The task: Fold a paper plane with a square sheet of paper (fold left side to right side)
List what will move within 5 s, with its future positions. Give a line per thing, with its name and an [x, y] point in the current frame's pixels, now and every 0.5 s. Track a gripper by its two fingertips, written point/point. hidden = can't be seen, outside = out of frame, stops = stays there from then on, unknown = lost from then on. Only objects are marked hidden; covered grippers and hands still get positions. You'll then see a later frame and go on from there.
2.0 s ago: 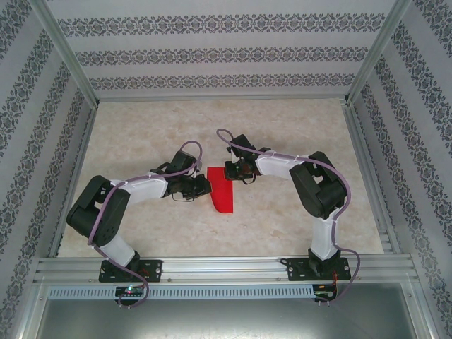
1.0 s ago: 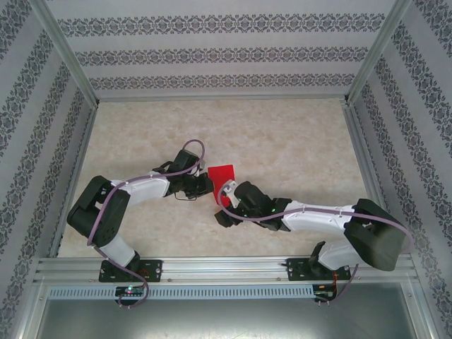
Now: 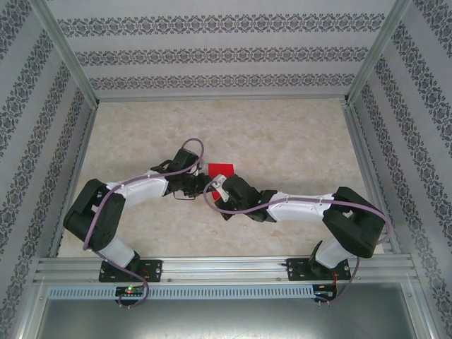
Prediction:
robot's left gripper: [209, 191]/[214, 189] [219, 171]/[222, 171] [224, 176]/[225, 176] [224, 176]/[225, 176] [224, 176]/[225, 176] [225, 176]/[225, 176] [225, 176]/[225, 176] [225, 176]/[225, 176] [225, 176]/[225, 176] [223, 175]/[227, 175] [212, 169]/[214, 168]
robot's right gripper: [218, 202]/[218, 202] [219, 200]/[219, 200] [225, 196]/[225, 196] [231, 191]/[231, 191] stops

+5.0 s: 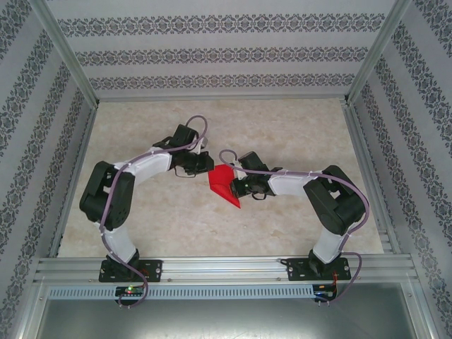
robot's left gripper: [212, 169]/[214, 169] [224, 185]/[225, 185] [224, 189]/[225, 189] stops
robot's right gripper: [233, 189]/[233, 189] [233, 189]/[233, 189] [232, 189]/[232, 189] [232, 189]/[232, 189] [233, 190]/[233, 190] [229, 184]/[235, 182] [225, 206]/[230, 205] [228, 203]/[231, 202] [232, 205]/[233, 205] [233, 207]/[234, 207] [236, 208]/[236, 208]

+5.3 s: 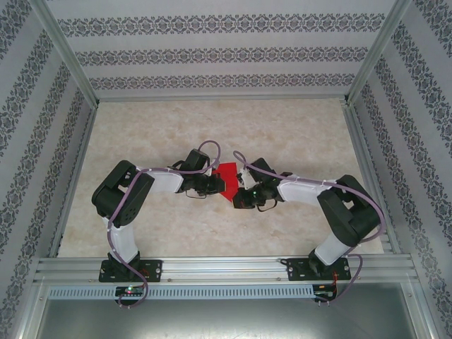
robot's left gripper: [225, 190]/[225, 190] [225, 190]/[225, 190] [224, 190]/[226, 190] [230, 193]/[231, 193] [231, 198]/[231, 198] [230, 197]/[231, 197] [230, 196]/[230, 196] [220, 188]/[220, 188] [203, 175]/[204, 175] [228, 191]/[228, 191] [229, 190]/[230, 190]

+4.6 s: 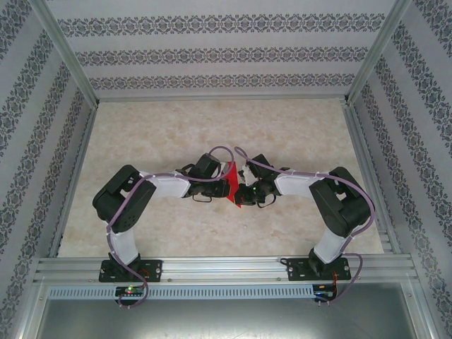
robot's left gripper: [228, 191]/[229, 191] [230, 190]/[230, 190] [230, 189]/[230, 189] [222, 175]/[229, 176] [206, 181]/[216, 178] [212, 185]/[222, 182] [220, 180]/[225, 178] [223, 178]/[227, 176] [225, 176]/[228, 174] [226, 173]/[230, 171] [226, 172]/[230, 170]
robot's right gripper: [237, 203]/[237, 203] [239, 204]/[239, 204] [244, 210]/[244, 210] [245, 191]/[254, 191] [234, 187]/[237, 187] [239, 186]/[239, 186] [238, 186]/[243, 185] [234, 192]/[246, 189] [230, 196]/[241, 192] [232, 197]/[241, 193] [236, 195]/[238, 195]

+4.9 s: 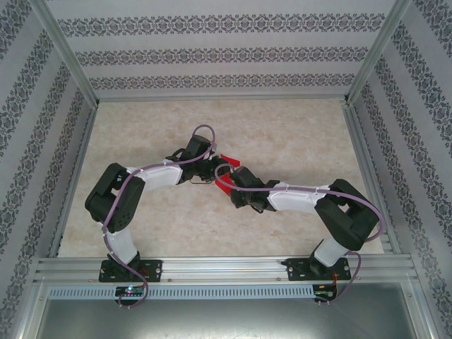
robot's left gripper: [226, 173]/[230, 170] [220, 170]/[229, 165] [206, 171]/[215, 166] [223, 179]/[230, 176] [223, 181]/[231, 177] [223, 181]/[231, 178] [223, 181]/[231, 178] [223, 181]/[231, 178] [223, 181]/[231, 177] [223, 181]/[231, 177] [229, 168]/[234, 166]
robot's right gripper: [235, 195]/[238, 194] [236, 196]/[237, 196] [234, 196]/[234, 196] [235, 197]/[235, 197] [234, 197]/[235, 197] [232, 194]/[238, 194] [235, 182]/[241, 184] [233, 183]/[234, 184] [237, 185]/[237, 185] stops

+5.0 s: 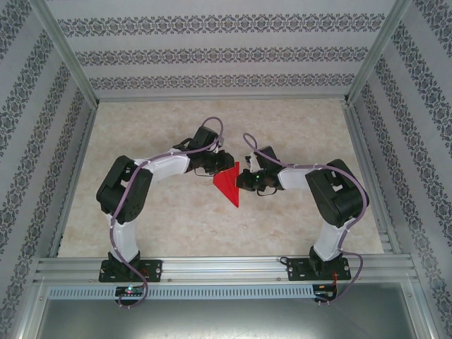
robot's left gripper: [230, 168]/[234, 166] [230, 176]/[234, 174] stops
robot's right gripper: [236, 185]/[236, 185] [235, 186]/[235, 186] [234, 185]/[237, 186] [231, 188]/[235, 189] [228, 196]/[232, 197] [227, 199]/[231, 200] [229, 188]/[233, 190] [227, 192]/[230, 194] [225, 196]/[229, 197] [225, 198]/[228, 200] [227, 203]/[230, 204]

